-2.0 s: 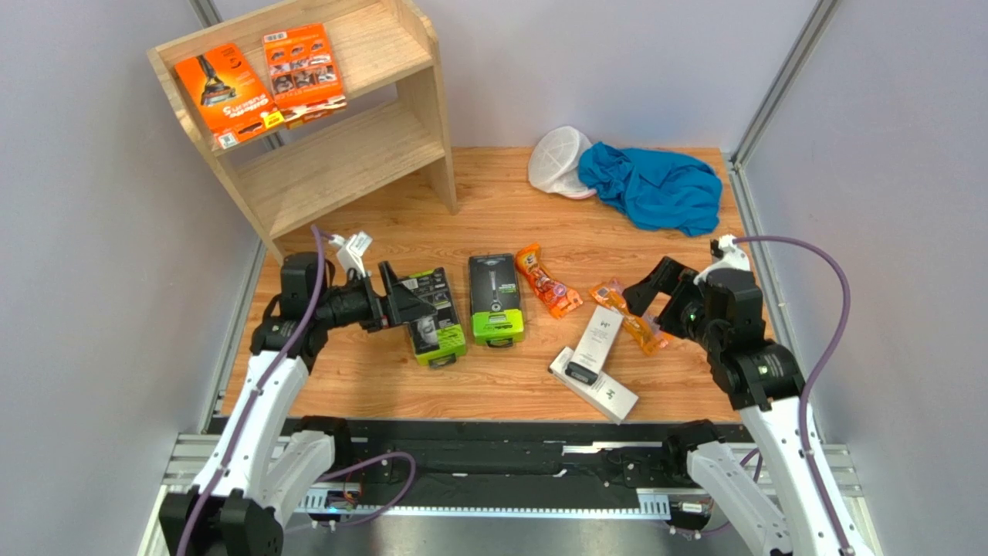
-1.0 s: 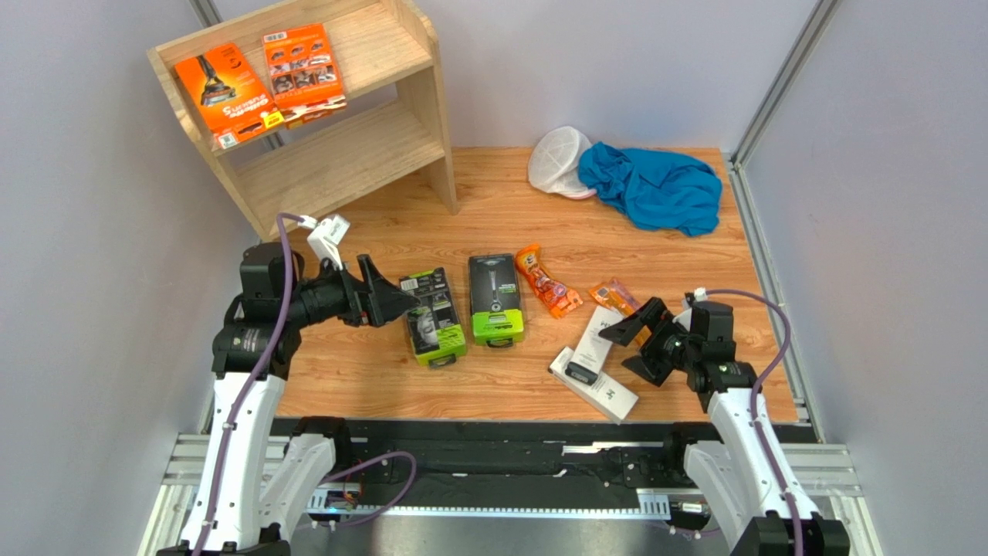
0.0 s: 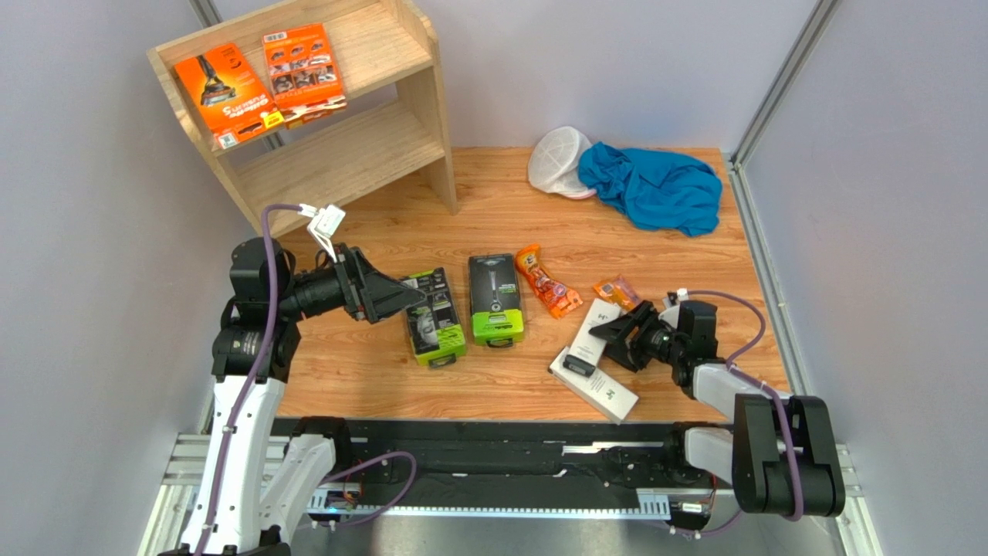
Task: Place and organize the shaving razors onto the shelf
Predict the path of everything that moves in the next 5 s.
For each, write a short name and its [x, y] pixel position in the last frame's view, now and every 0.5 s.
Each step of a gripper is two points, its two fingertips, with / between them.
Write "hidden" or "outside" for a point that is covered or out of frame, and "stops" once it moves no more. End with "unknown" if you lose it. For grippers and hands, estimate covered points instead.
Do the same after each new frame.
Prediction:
white razor box with black end: [591, 338] [584, 324] [532, 325] [468, 329] [457, 343] [458, 332] [465, 304] [466, 299] [469, 295] [474, 289] [468, 276]
robot's left gripper: [408, 286]/[424, 293] [415, 292]/[426, 300] [432, 305]/[441, 311] [440, 321]/[452, 323] [445, 320]/[450, 321] [446, 309]/[451, 309] [450, 281]/[453, 280] [450, 274]/[452, 273] [447, 276]/[455, 272] [405, 265]/[435, 260] [315, 297]/[360, 278]
robot's right gripper: [590, 329]/[598, 344] [589, 316]/[594, 323] [528, 324]/[531, 323] [467, 326]/[469, 323] [454, 338]/[458, 335] [489, 319]/[505, 315] [493, 325]/[505, 331] [491, 322]/[494, 325] [497, 321]/[499, 322] [505, 319]/[506, 320] [502, 302]/[504, 303]

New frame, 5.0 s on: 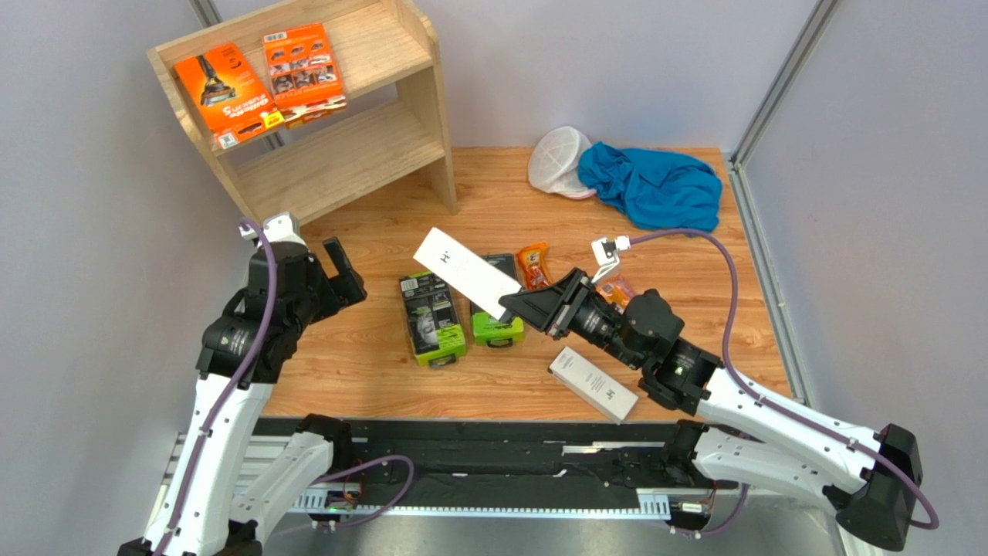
white razor box with black end: [468, 275] [423, 200] [383, 118] [369, 72] [376, 54] [372, 58] [361, 64] stops
robot's left gripper: [314, 298]/[359, 279] [311, 319]/[356, 301] [316, 320]/[361, 304] [319, 322]/[364, 307] [320, 321]/[365, 306] [320, 322]/[365, 307] [320, 322]/[365, 307] [323, 318]/[367, 304] [349, 203]/[376, 201] [402, 144]/[402, 144] [410, 123]/[410, 123]
robot's right gripper: [500, 300]/[503, 301] [460, 224]/[464, 224] [418, 139]/[423, 140] [406, 77]/[411, 81] [403, 82]/[407, 88] [401, 79]/[405, 86] [385, 89]/[389, 95] stops

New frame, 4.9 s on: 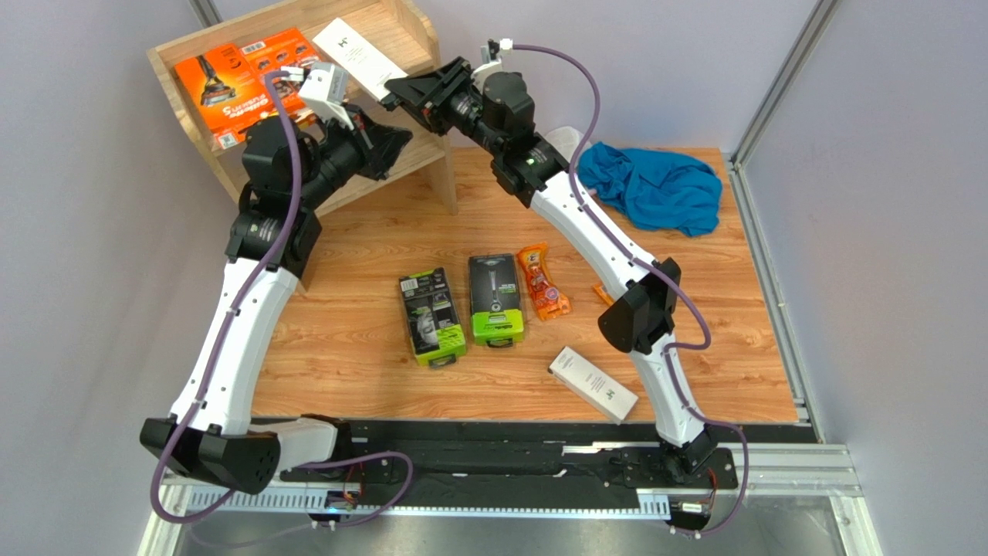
white razor box with black end: [361, 63] [360, 62] [360, 64] [356, 58] [350, 48] stops
robot's left gripper: [410, 131]/[410, 131] [411, 110]/[411, 110] [415, 107]/[415, 107] [400, 92]/[400, 92] [396, 78]/[396, 78] [407, 84]/[407, 84] [405, 148]/[428, 154] [409, 233]/[439, 236] [421, 282]/[446, 282] [435, 302]/[460, 300] [440, 305]/[464, 302]
robot's right gripper: [391, 84]/[394, 90] [389, 86]/[392, 92] [392, 84]/[395, 90] [384, 73]/[392, 92] [391, 82]/[403, 105] [429, 136]/[448, 153] [488, 241]/[521, 246] [558, 314]/[601, 311] [566, 343]/[610, 335] [559, 372]/[600, 360] [555, 387]/[592, 368]

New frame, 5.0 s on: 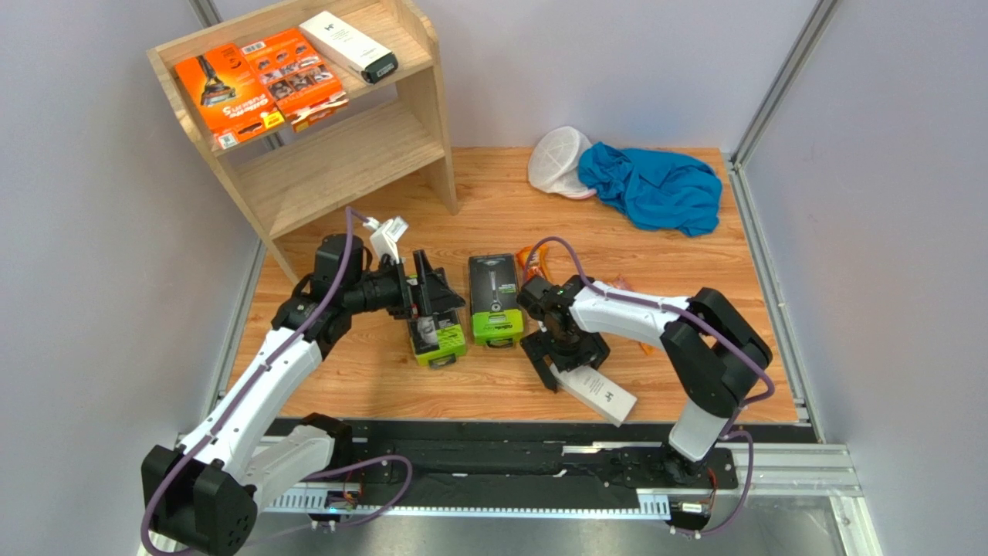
white razor box: [591, 388] [579, 383] [548, 327] [526, 300] [516, 294] [525, 280] [535, 242] [541, 220] [546, 208] stops
robot's left gripper: [440, 305]/[464, 302] [440, 308]/[465, 305] [460, 328]/[483, 329] [494, 323]/[521, 327] [517, 309]/[528, 311] [526, 305]/[536, 308] [536, 253]/[546, 256] [546, 232]/[552, 233] [559, 230]/[561, 229] [559, 229]/[561, 227] [551, 230]/[555, 229]
robot's right gripper: [556, 389]/[592, 369] [555, 374]/[576, 362] [534, 310]/[559, 306] [507, 272]/[531, 273] [499, 264]/[523, 266] [519, 261]/[557, 268] [548, 278]/[573, 284] [549, 270]/[563, 272] [552, 256]/[564, 257] [549, 246]/[553, 245] [549, 248]/[553, 248]

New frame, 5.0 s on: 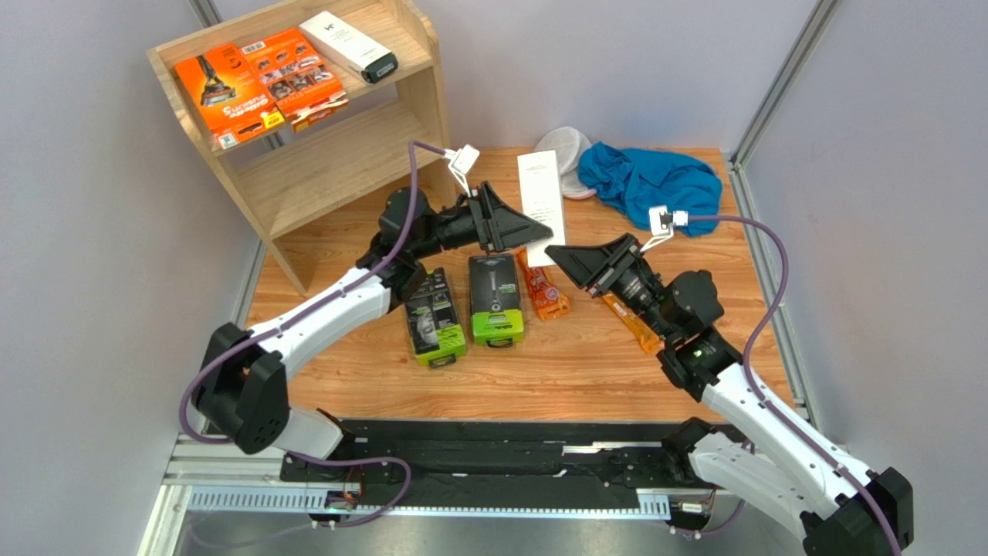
white razor box: [542, 208] [515, 183] [465, 146] [425, 87] [414, 52] [424, 58] [411, 75] [408, 72] stops
robot's left gripper: [543, 230]/[550, 229] [462, 224]/[483, 228] [433, 265]/[460, 270] [422, 266]/[452, 273] [420, 267]/[451, 274] [417, 269]/[448, 277] [415, 271]/[446, 279] [423, 238]/[437, 241] [430, 154]/[430, 154] [444, 127]/[444, 127] [444, 113]/[444, 113]
robot's right gripper: [549, 247]/[553, 248] [529, 220]/[535, 222] [483, 170]/[488, 172] [448, 111]/[452, 114] [444, 83]/[448, 89] [447, 88]/[451, 94] [431, 106]/[436, 113] [427, 99]/[431, 107] [428, 84]/[431, 92] [425, 92]/[428, 101] [425, 92]/[428, 101]

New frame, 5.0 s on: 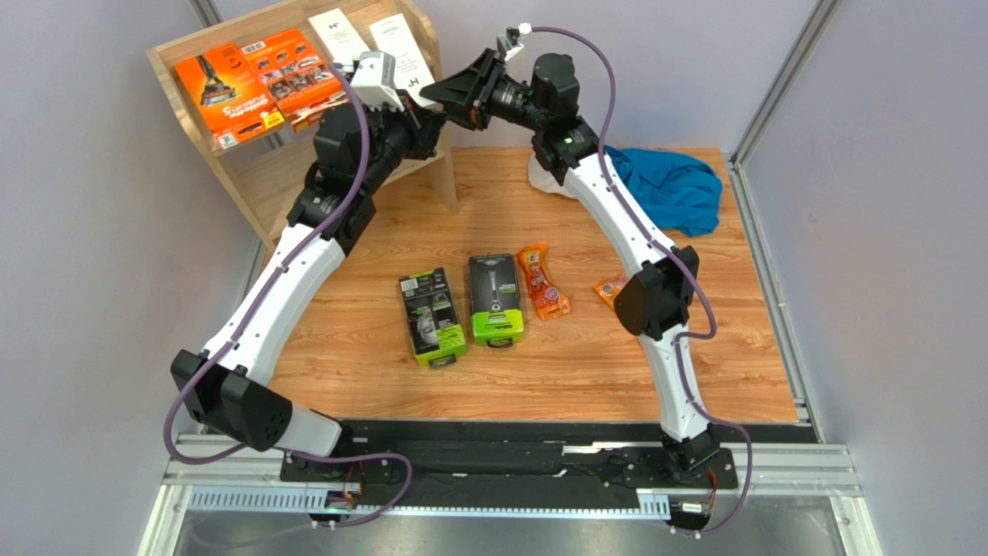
white razor box: [404, 65] [408, 60] [408, 53] [405, 50] [385, 37] stops
robot's left gripper: [444, 113]/[444, 113] [444, 107]/[444, 107] [444, 99]/[444, 99] [442, 92]/[442, 92] [413, 55]/[413, 55] [428, 64]/[428, 64] [419, 129]/[448, 134] [457, 278]/[487, 283] [460, 298]/[489, 303] stops
robot's right gripper: [425, 92]/[428, 101] [427, 87]/[429, 96] [429, 77]/[433, 90] [430, 71]/[434, 89] [426, 94]/[432, 114] [449, 124]/[458, 140] [503, 227]/[526, 237] [573, 266]/[609, 266] [541, 278]/[571, 276] [526, 282]/[553, 281] [537, 287]/[539, 287]

